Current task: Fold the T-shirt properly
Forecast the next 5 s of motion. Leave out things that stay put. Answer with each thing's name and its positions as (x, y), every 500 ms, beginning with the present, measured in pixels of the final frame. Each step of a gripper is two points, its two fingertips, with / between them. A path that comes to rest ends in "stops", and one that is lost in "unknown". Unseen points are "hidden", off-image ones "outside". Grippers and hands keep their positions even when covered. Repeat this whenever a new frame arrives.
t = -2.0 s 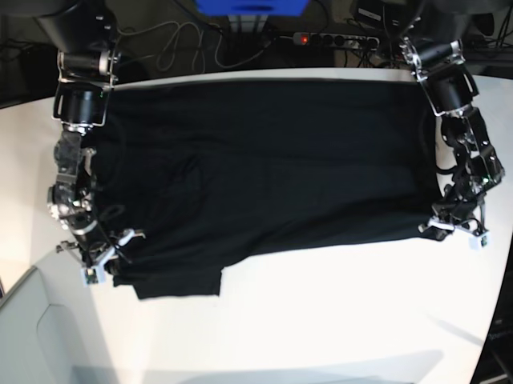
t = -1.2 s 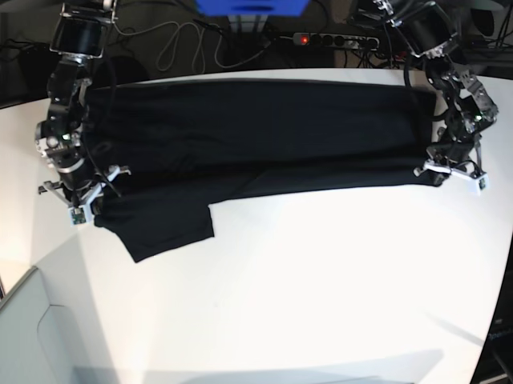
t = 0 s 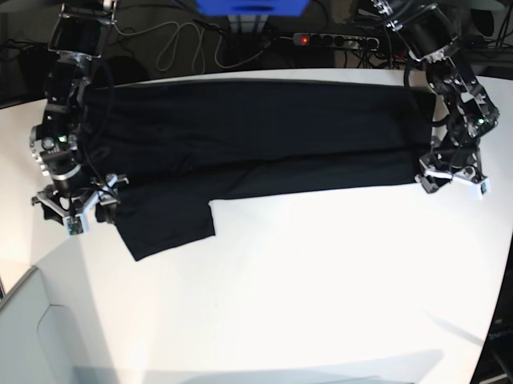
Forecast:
robot's left gripper: (449, 182)/(436, 190) (446, 188)/(440, 192) (451, 184)/(435, 196) (443, 185)/(440, 187) (453, 200)/(452, 200) (449, 195)/(448, 195) (449, 194)/(448, 194) (450, 192)/(449, 192) (451, 191)/(451, 191) (469, 186)/(469, 186) (476, 169)/(476, 169)
robot's right gripper: (100, 230)/(68, 234) (99, 234)/(67, 237) (99, 234)/(67, 237) (99, 234)/(67, 237) (97, 251)/(65, 253) (121, 255)/(92, 261) (135, 240)/(108, 243) (120, 246)/(119, 247) (101, 244)/(100, 245) (90, 199)/(89, 200) (98, 170)/(97, 171)

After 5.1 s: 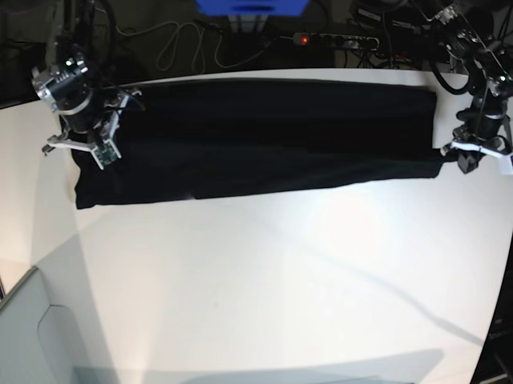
black T-shirt with sun print: (250, 138) (250, 137) (250, 136) (250, 136) (250, 136) (250, 136) (250, 136) (250, 136) (265, 138) (256, 139) (236, 139)
robot's left gripper: (476, 169)/(476, 169) (473, 158)/(472, 159) (470, 149)/(469, 149) (464, 143)/(463, 143) (473, 129)/(456, 141) (455, 131)/(438, 143) (447, 129)/(432, 141) (426, 133)/(424, 134) (457, 144)/(455, 145) (430, 163)/(428, 164) (324, 169)/(321, 169)
robot's right gripper: (105, 162)/(104, 162) (96, 148)/(94, 149) (97, 147)/(96, 147) (97, 145)/(93, 147) (88, 143)/(67, 152) (122, 143)/(103, 152) (123, 145)/(104, 154) (123, 148)/(104, 157) (133, 144)/(114, 154) stops

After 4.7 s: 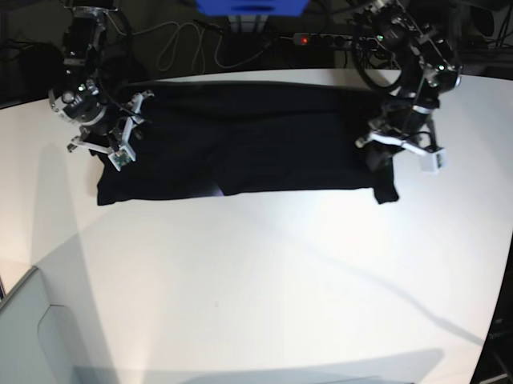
black T-shirt with sun print: (244, 139) (231, 139) (223, 139) (223, 139) (223, 139) (223, 139) (222, 140) (223, 141) (227, 144) (255, 145) (278, 144)
robot's left gripper: (388, 165)/(386, 166) (296, 165)/(294, 166) (262, 160)/(259, 160) (260, 170)/(257, 169) (275, 179)/(250, 178) (389, 171)/(365, 177) (389, 154)/(368, 161) (386, 148)/(365, 156) (377, 151)/(355, 158) (360, 153)/(338, 159) (363, 152)/(341, 157)
robot's right gripper: (134, 144)/(116, 154) (134, 143)/(116, 153) (134, 143)/(116, 153) (134, 143)/(116, 153) (131, 150)/(112, 160) (114, 154)/(81, 164) (107, 153)/(78, 156) (112, 157)/(110, 157) (112, 180)/(110, 181) (226, 179)/(224, 181) (322, 155)/(321, 158)

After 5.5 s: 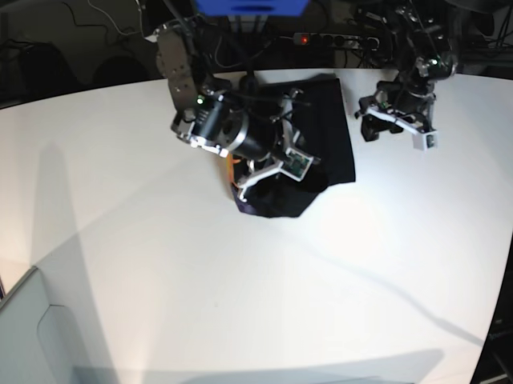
robot's left gripper: (399, 135)/(377, 142) (388, 130)/(374, 135) (410, 129)/(396, 135) (468, 111)/(457, 120) (472, 116)/(461, 125) (476, 117)/(465, 125) (493, 95)/(483, 106) (493, 92)/(483, 102) (493, 92)/(483, 102) (494, 93)/(484, 103) (492, 104)/(482, 114)
robot's right gripper: (311, 174)/(309, 177) (327, 155)/(326, 157) (329, 142)/(317, 164) (296, 173)/(270, 201) (296, 136)/(296, 137) (311, 134)/(311, 135) (311, 175)/(311, 176) (351, 190)/(351, 191) (330, 221)/(330, 222) (334, 181)/(334, 182) (357, 196)/(356, 197)

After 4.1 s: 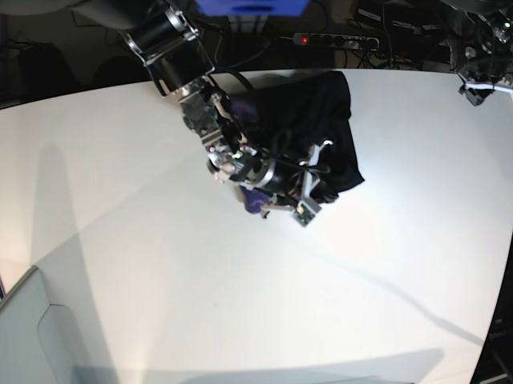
robot's left gripper: (493, 91)/(483, 102) (494, 93)/(484, 103) (490, 114)/(480, 125) (394, 116)/(374, 128) (357, 115)/(353, 118) (372, 107)/(372, 107) (367, 93)/(367, 93) (384, 97)/(368, 108) (389, 122)/(374, 133) (371, 129)/(358, 140) (375, 141)/(360, 151)
robot's right gripper: (326, 212)/(325, 212) (345, 172)/(345, 172) (349, 201)/(349, 201) (306, 194)/(305, 195) (292, 197)/(291, 198) (292, 198)/(291, 199) (293, 197)/(292, 198) (298, 188)/(286, 201) (239, 197)/(213, 212) (228, 191)/(201, 207) (227, 190)/(201, 207)

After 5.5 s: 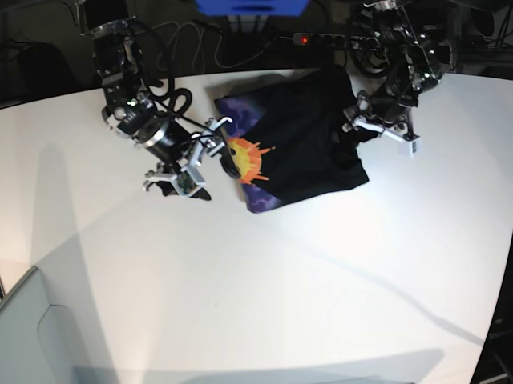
black T-shirt with sun print: (293, 139) (293, 139) (293, 139) (293, 139) (293, 139) (286, 147) (248, 158) (206, 159) (195, 160) (199, 166) (200, 166)
robot's left gripper: (374, 136)/(356, 146) (396, 135)/(380, 146) (365, 139)/(348, 149) (370, 137)/(353, 147) (361, 135)/(353, 140) (351, 143)/(349, 145) (284, 198)/(281, 197) (209, 216)/(207, 212) (209, 234)/(196, 215) (250, 271)/(230, 257) (417, 244)/(396, 248)
robot's right gripper: (228, 190)/(201, 206) (228, 190)/(202, 206) (229, 189)/(203, 206) (229, 189)/(203, 206) (229, 189)/(203, 206) (223, 191)/(197, 207) (114, 213)/(86, 217) (69, 188)/(43, 186) (74, 179)/(48, 178) (88, 173)/(62, 171) (105, 183)/(100, 183)

